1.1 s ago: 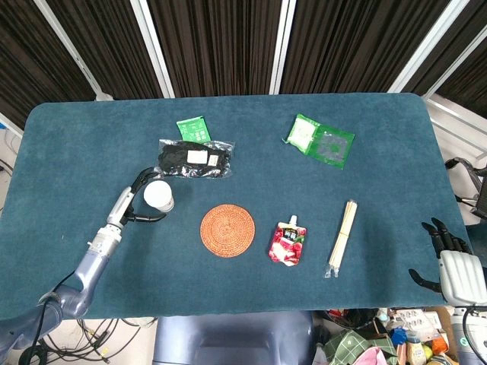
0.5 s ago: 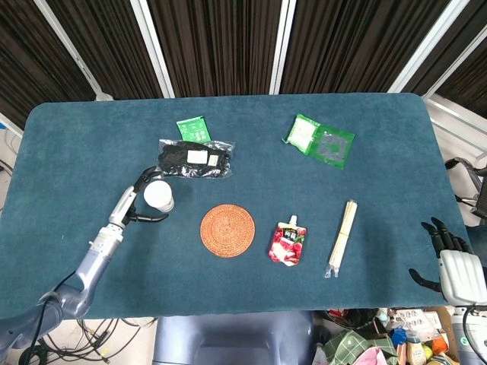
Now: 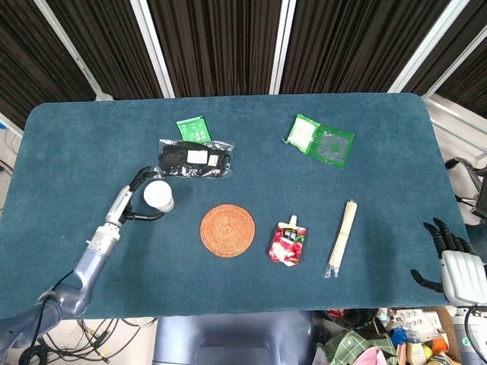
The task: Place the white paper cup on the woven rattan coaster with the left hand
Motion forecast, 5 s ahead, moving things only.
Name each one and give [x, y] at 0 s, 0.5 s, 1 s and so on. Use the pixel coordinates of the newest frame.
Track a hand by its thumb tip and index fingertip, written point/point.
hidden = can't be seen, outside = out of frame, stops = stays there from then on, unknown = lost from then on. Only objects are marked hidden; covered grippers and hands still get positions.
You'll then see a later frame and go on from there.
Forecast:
white paper cup: [159, 196] [159, 196] [161, 197] [164, 199] [180, 206] [205, 215] [222, 215] [228, 224] stops
left robot hand: [164, 213]/[157, 173] [169, 213]/[163, 179] [170, 210]/[167, 179] [174, 210]/[172, 180] [190, 219]/[192, 188] [213, 229]/[217, 197] [231, 227]/[233, 198] [234, 246]/[240, 206] [211, 242]/[215, 191] [138, 242]/[145, 186] [75, 257]/[72, 198]

